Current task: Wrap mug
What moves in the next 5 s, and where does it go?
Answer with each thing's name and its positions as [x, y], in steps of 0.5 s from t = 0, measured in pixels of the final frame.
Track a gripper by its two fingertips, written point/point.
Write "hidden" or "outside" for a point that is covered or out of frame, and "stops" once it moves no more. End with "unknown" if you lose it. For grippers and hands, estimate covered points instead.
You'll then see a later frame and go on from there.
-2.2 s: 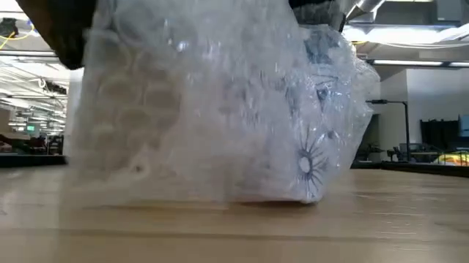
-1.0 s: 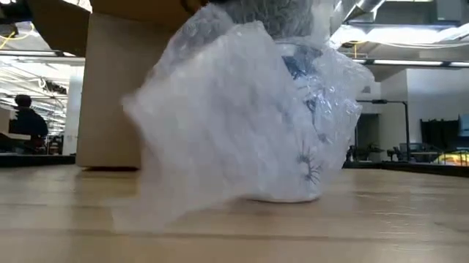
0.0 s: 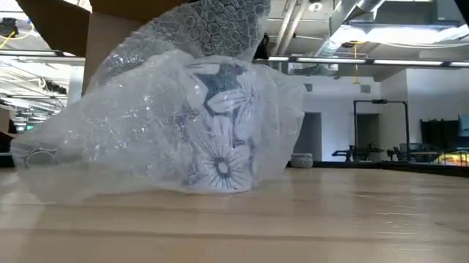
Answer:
clear bubble wrap sheet: [172, 113] [170, 122] [169, 126] [169, 127] [169, 128] [171, 126] [173, 124] [166, 127] [166, 127] [166, 127] hidden
right gripper: [220, 82]/[233, 82] [224, 88]/[237, 88] [223, 83]/[236, 83] [215, 62]/[226, 60] [213, 76]/[226, 75] [218, 90]/[231, 88] [220, 93]/[236, 91] [195, 62]/[225, 57] [193, 62]/[233, 55] [208, 77]/[226, 72] outside

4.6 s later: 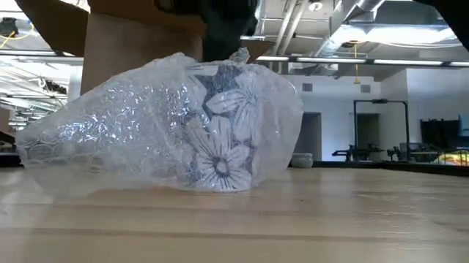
brown cardboard box: [151, 83] [151, 83] [151, 83] [151, 83] [151, 83] [148, 83] [146, 82] [170, 82] [187, 82] stops
right gripper: [211, 80]/[224, 76] outside outside outside outside outside [208, 46]/[218, 50] [227, 31]/[238, 34] [244, 20]/[255, 23] [251, 22]/[264, 25] [258, 27]/[272, 31]

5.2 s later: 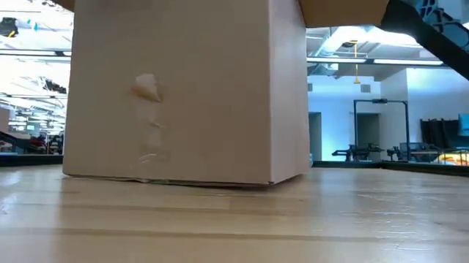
brown cardboard box: [187, 82] [187, 82] [187, 83] [187, 83] [188, 84] [164, 82] [131, 80] [111, 79] [111, 78] [112, 76] [116, 75]
right gripper: [260, 29]/[275, 33] outside outside [276, 56]/[289, 60] [296, 98]/[308, 93] [280, 86]/[292, 82] [271, 54]/[294, 55] [263, 16]/[286, 22] outside outside outside

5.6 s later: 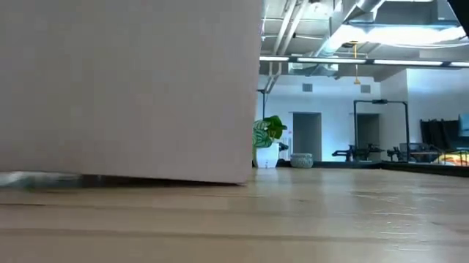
brown cardboard box: [121, 73] [123, 75] [126, 77] [108, 78] [99, 79] [99, 79] [99, 79] [99, 79] [99, 78] [99, 77] [109, 74]
right gripper: outside outside [238, 47]/[253, 47] outside outside outside [192, 47]/[207, 51] outside outside outside outside

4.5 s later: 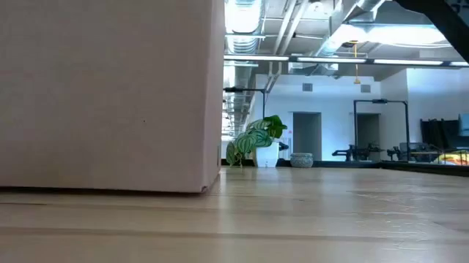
brown cardboard box: [99, 77] [109, 74] [113, 74] [113, 74] [122, 74] [124, 74] stops

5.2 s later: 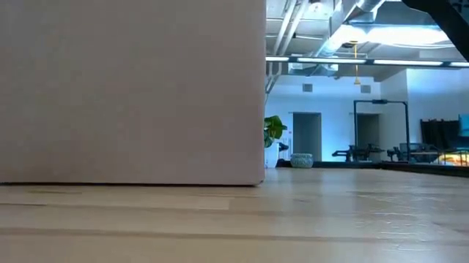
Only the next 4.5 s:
brown cardboard box: [127, 77] [127, 77] [127, 77] [119, 77] [108, 77] [105, 78] [103, 79] [106, 77] [125, 79] [171, 82]
right gripper: outside outside [231, 67]/[243, 72] [217, 57]/[229, 61] [199, 44]/[211, 48] outside outside outside outside outside

